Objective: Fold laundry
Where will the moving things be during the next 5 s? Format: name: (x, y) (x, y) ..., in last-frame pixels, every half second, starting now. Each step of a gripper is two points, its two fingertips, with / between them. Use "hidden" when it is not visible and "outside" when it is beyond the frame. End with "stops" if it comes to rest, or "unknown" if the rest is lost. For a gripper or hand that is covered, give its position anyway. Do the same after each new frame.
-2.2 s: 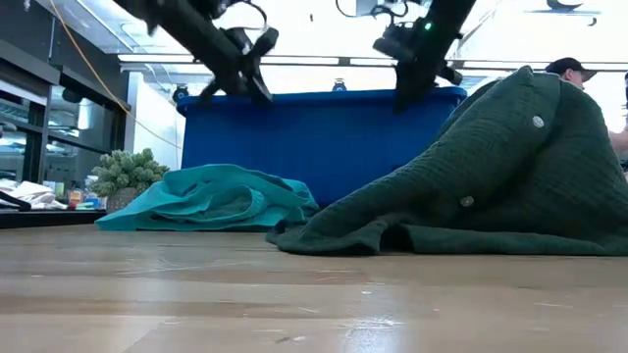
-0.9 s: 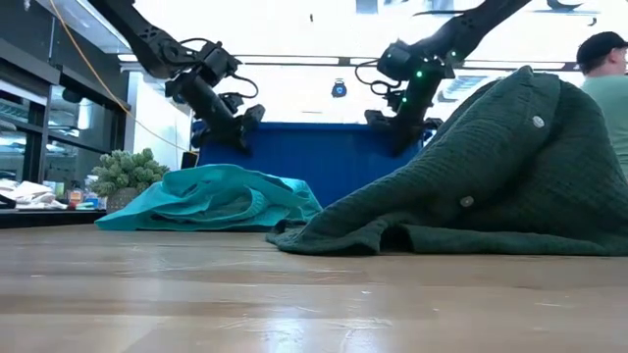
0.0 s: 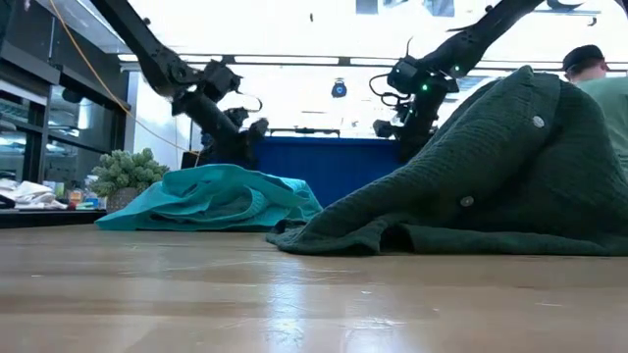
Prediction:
dark green button-up shirt: (491, 184) (491, 184) (491, 184) (491, 184) (491, 184) (474, 183) (392, 190) (293, 205) (287, 208) (289, 212) (303, 220)
left gripper: (198, 173)/(249, 178) (199, 78)/(263, 69) (208, 133)/(283, 132) (260, 173)/(305, 174) (312, 214)/(327, 215) (318, 168)/(328, 170) outside outside outside outside outside
right gripper: (398, 169)/(412, 163) (395, 101)/(451, 93) (455, 60)/(520, 43) (462, 51)/(503, 40) (468, 43)/(486, 36) (478, 46)/(489, 39) (489, 51)/(499, 46) (500, 61)/(511, 55) (524, 84)/(543, 70) (516, 119)/(553, 118) (537, 159)/(572, 164)

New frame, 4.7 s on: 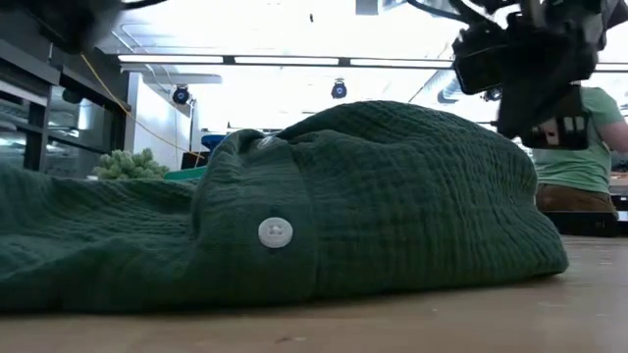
dark green button-up shirt: (292, 218) (310, 221) (324, 224) (320, 242) (319, 247) (319, 247) (319, 247) (319, 247) (319, 249) (319, 251) (310, 250)
left gripper: outside outside outside outside (0, 201)/(34, 211) (0, 193)/(19, 207) (130, 215)/(157, 226) (174, 225)/(188, 230) (163, 226)/(172, 229) (145, 226)/(155, 229) (108, 170)/(146, 181)
right gripper: (503, 137)/(549, 145) (559, 173)/(587, 176) (616, 194)/(622, 193) (573, 125)/(606, 122) (555, 110)/(595, 107) (552, 112)/(590, 108) (549, 114)/(587, 108) (475, 108)/(545, 114) (479, 154)/(527, 159) (505, 214)/(518, 214) (501, 144)/(562, 136)

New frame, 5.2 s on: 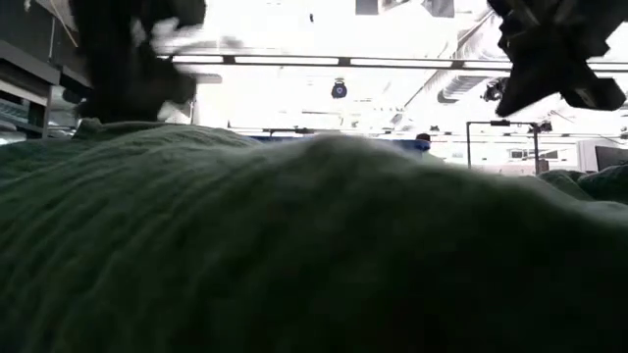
dark green button-up shirt: (306, 249) (306, 249) (306, 247) (265, 227) (265, 226) (265, 226) (265, 226) (265, 226) (294, 208) (322, 190) (334, 182)
left gripper: (93, 147)/(142, 162) (240, 162)/(285, 181) (319, 221)/(332, 226) (247, 224)/(259, 227) (179, 100)/(218, 129) (0, 147)/(18, 172) (25, 123)/(59, 169) (54, 191)/(83, 211) (139, 133)/(160, 145) (225, 75)/(236, 79) (248, 60)/(255, 57)
right gripper: (499, 117)/(579, 105) (556, 49)/(626, 54) outside (491, 211)/(545, 201) (478, 123)/(545, 120) (496, 117)/(549, 113) (489, 106)/(542, 109) (489, 106)/(542, 109) outside outside outside

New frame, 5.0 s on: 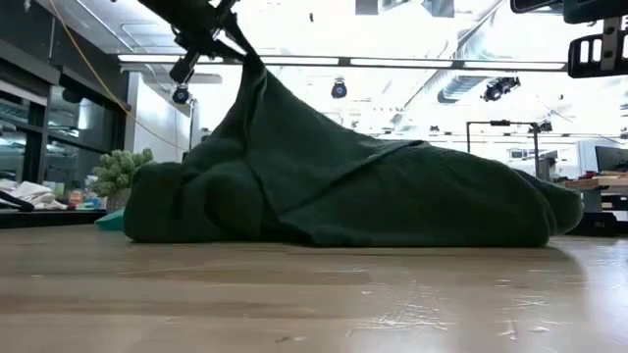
dark green button-up shirt: (334, 182) (339, 188) (339, 189) (343, 191) (348, 193) (353, 194) (350, 194) (307, 169) (280, 155) (278, 151) (275, 142)
left gripper: (248, 60)/(255, 57) (223, 64)/(231, 61) (222, 73)/(230, 71) (219, 76)/(227, 74) (217, 80)/(224, 78) (214, 84)/(221, 81) (203, 59)/(213, 58) outside outside outside outside
right gripper: outside (542, 59)/(569, 96) (414, 138)/(459, 113) (434, 170)/(467, 151) (453, 202)/(475, 190) (473, 233)/(483, 228) (547, 210)/(561, 205) (559, 145)/(573, 142) outside outside (417, 186)/(432, 186)

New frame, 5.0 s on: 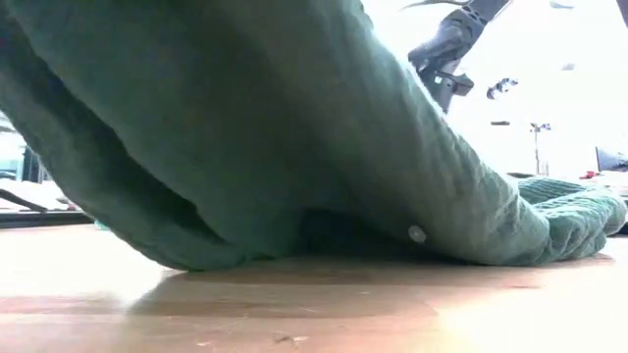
dark green button-up shirt: (275, 142) (267, 150) (258, 178) (288, 235) (302, 251) (304, 253) (304, 253) (315, 259) (328, 267) (334, 271) (334, 271)
left gripper: outside outside outside outside outside (185, 162)/(207, 159) (145, 174)/(241, 191) (121, 192)/(196, 207) (103, 212)/(130, 217) (104, 173)/(149, 195) (177, 137)/(263, 144)
right gripper: (417, 186)/(432, 186) (426, 203)/(437, 203) (430, 209)/(440, 209) (431, 211)/(441, 211) (433, 213)/(443, 212) (438, 203)/(448, 198) (440, 174)/(448, 170) (453, 162)/(461, 158) (469, 155)/(477, 149) (425, 169)/(444, 169) (414, 197)/(433, 197)

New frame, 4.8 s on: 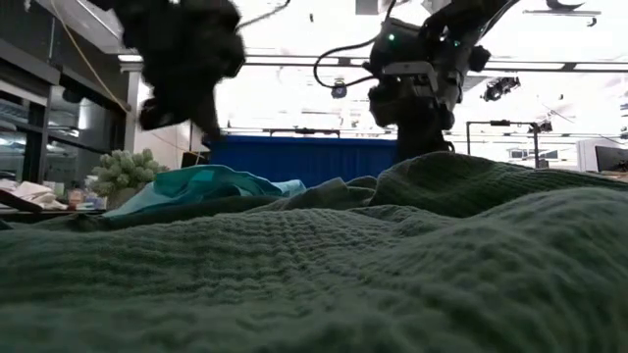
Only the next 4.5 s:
dark green button-up shirt: (334, 271) (334, 271) (334, 270) (333, 268) (332, 267) (332, 267) (333, 268) (330, 266) (313, 255) (306, 252)
left gripper: (142, 127)/(219, 141) (229, 152)/(330, 149) (208, 197)/(321, 205) (217, 217)/(286, 224) (234, 231)/(245, 233) (219, 235)/(232, 237) (204, 238)/(219, 240) (203, 240)/(219, 242) (258, 234)/(274, 235) (265, 232)/(279, 233)
right gripper: (412, 191)/(434, 191) (417, 206)/(432, 206) (409, 204)/(420, 204) (421, 164)/(450, 166) (439, 114)/(491, 120) (436, 147)/(473, 151) (434, 181)/(456, 183) (435, 195)/(445, 194) (452, 129)/(462, 127) (468, 176)/(479, 175)

